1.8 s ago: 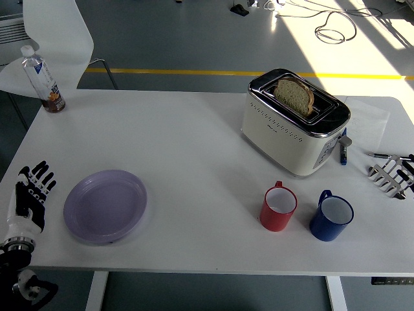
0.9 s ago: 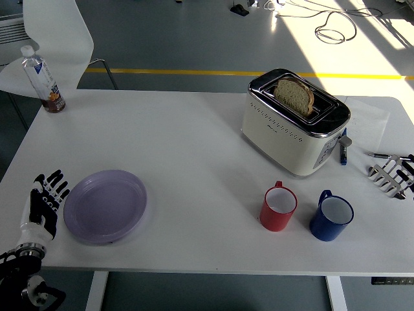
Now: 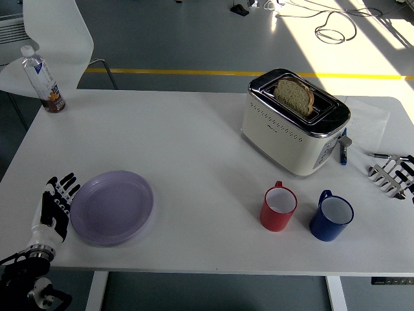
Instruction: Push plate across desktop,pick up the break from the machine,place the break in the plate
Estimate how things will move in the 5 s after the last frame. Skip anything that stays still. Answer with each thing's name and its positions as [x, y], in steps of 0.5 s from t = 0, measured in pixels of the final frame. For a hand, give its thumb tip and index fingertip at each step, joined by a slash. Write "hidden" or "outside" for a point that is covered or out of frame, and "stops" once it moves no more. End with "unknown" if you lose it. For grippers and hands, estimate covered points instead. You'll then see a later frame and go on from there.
purple plate: [111, 208] [126, 212] [139, 215] [148, 218] [154, 220] [159, 222] [168, 226] [178, 232] [183, 234] stops
left robot hand: [56, 178]/[72, 174] [72, 180]/[89, 176] [84, 181]/[102, 178] [94, 182]/[113, 179] [100, 183]/[118, 180] [105, 184]/[123, 181] [112, 184]/[131, 181] [123, 184]/[143, 182] [121, 179]/[141, 176] [72, 163]/[93, 158] [52, 164]/[73, 158]
right robot hand: [408, 156]/[401, 163] [407, 156]/[400, 163] [406, 156]/[399, 162] [405, 156]/[398, 162] [404, 156]/[397, 162] [404, 157]/[397, 163] [404, 157]/[397, 163] [403, 157]/[396, 163] [401, 156]/[395, 162] [413, 117]/[413, 104] [340, 84]/[349, 55]

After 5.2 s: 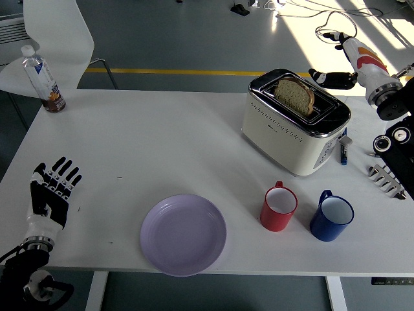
slice of bread: [292, 108] [292, 108] [292, 108] [291, 108] [294, 100] [306, 78] [303, 40] [240, 129] [199, 209] [187, 224] [189, 226]
right robot hand: [310, 71]/[323, 35] [288, 84]/[296, 50] [287, 97]/[294, 71] [284, 97]/[290, 79] [286, 85]/[288, 71] [299, 57]/[298, 47] [297, 17]/[295, 8] [229, 109]/[224, 97] [184, 188]/[178, 175] [176, 201]/[171, 189] [181, 204]/[177, 192]

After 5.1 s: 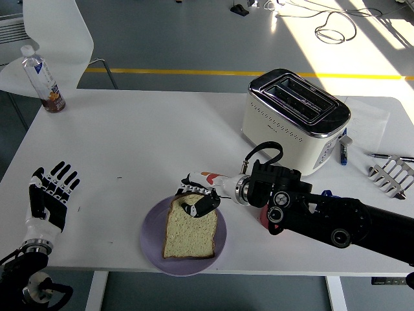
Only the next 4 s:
left robot hand: [42, 168]/[63, 163] [43, 170]/[65, 163] [44, 170]/[65, 164] [43, 170]/[65, 163] [41, 165]/[63, 158] [36, 159]/[58, 153] [32, 160]/[53, 153] [30, 163]/[51, 156] [28, 163]/[50, 155]
right robot hand: [182, 205]/[178, 193] [179, 199]/[170, 184] [183, 149]/[173, 126] [193, 70]/[186, 36] [336, 12]/[338, 4] [400, 66]/[404, 55] [405, 123]/[399, 122] [396, 148]/[388, 154] [395, 153]/[388, 159]

